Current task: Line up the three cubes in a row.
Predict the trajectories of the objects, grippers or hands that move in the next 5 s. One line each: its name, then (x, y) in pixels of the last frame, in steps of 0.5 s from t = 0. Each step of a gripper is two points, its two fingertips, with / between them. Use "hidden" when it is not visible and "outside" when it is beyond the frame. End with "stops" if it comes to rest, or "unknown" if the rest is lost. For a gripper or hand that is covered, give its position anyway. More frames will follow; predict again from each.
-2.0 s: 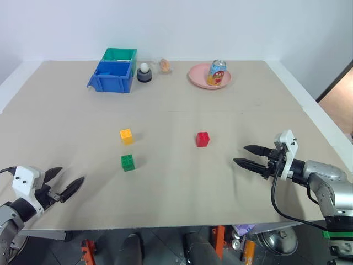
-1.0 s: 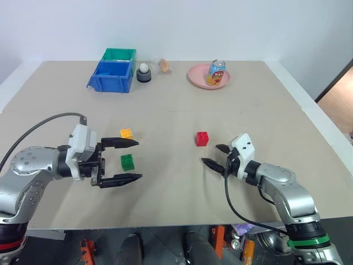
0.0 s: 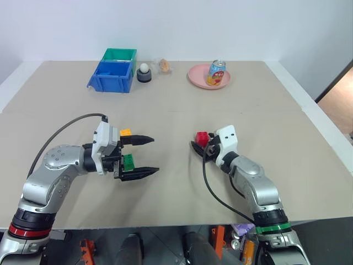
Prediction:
red cube: (202, 139) (201, 138) (208, 153) (203, 172) (201, 175) (200, 171) (199, 171) (197, 169) stops
left gripper: (154, 140)/(159, 168) (154, 139)/(159, 167) (144, 151)/(146, 181) (142, 164)/(142, 194) (139, 167)/(139, 198) (136, 166)/(137, 197) (136, 165)/(137, 195) (136, 163)/(138, 193) (136, 161)/(138, 192) (137, 160)/(139, 190) (121, 163)/(129, 186)
right gripper: (208, 134)/(191, 141) (207, 135)/(194, 140) (210, 147)/(202, 160) (200, 165)/(200, 182) (197, 167)/(199, 185) (196, 164)/(198, 181) (195, 163)/(197, 179) (193, 162)/(195, 179) (195, 161)/(199, 177) (201, 157)/(206, 174) (205, 140)/(206, 154)

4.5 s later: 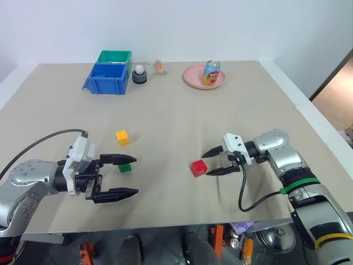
green cube: (125, 163) (124, 164) (123, 164) (123, 164) (123, 164) (123, 164) (124, 163) (127, 162) (148, 173) (161, 173) (175, 169)
left gripper: (137, 160)/(139, 190) (121, 163)/(129, 186) (106, 166)/(119, 182) (99, 165)/(116, 177) (108, 162)/(122, 176) (116, 158)/(129, 174) (121, 158)/(132, 176) (124, 161)/(132, 169) (145, 171)/(151, 182) (159, 168)/(163, 180) (172, 166)/(176, 177)
right gripper: (201, 157)/(206, 174) (205, 140)/(206, 154) (209, 122)/(206, 134) (206, 114)/(204, 126) (202, 129)/(203, 146) (203, 131)/(204, 149) (204, 130)/(204, 147) (202, 130)/(203, 147) (202, 127)/(202, 145) stops

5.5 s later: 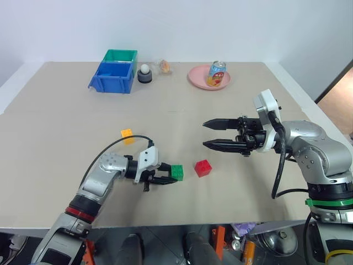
green cube: (177, 173) (172, 172) stops
yellow cube: (127, 136) (127, 136) (127, 136) (127, 136) (127, 136) (127, 136) (127, 136) (128, 134) (125, 134) (128, 158) (134, 163)
left gripper: (174, 168)/(178, 180) (169, 167)/(173, 179) (169, 164)/(173, 187) (156, 152)/(161, 172) (121, 133)/(133, 146) (120, 151)/(135, 160) (118, 140)/(134, 145) (121, 131)/(136, 138) (121, 133)/(132, 139) (126, 154)/(135, 166) (132, 158)/(140, 171)
right gripper: (202, 125)/(202, 144) (203, 124)/(203, 143) (202, 123)/(202, 141) (202, 123)/(203, 141) (200, 115)/(198, 134) (195, 113)/(191, 131) (195, 114)/(191, 132) (195, 114)/(191, 131) (196, 114)/(192, 131) (197, 115)/(194, 134) (199, 118)/(195, 136)

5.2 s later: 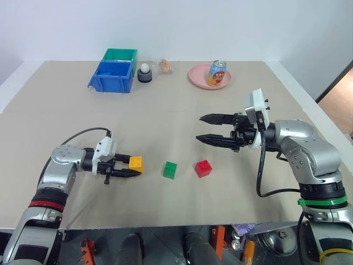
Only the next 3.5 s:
left gripper: (134, 159)/(142, 173) (132, 159)/(139, 173) (130, 160)/(137, 174) (132, 161)/(140, 175) (141, 159)/(142, 180) (140, 153)/(139, 178) (121, 113)/(131, 130) (86, 126)/(104, 130)
right gripper: (199, 119)/(196, 137) (205, 131)/(205, 150) (206, 132)/(205, 151) (205, 131)/(205, 150) (205, 130)/(205, 150) (204, 130)/(203, 150) (204, 128)/(203, 147) (223, 128)/(215, 138)

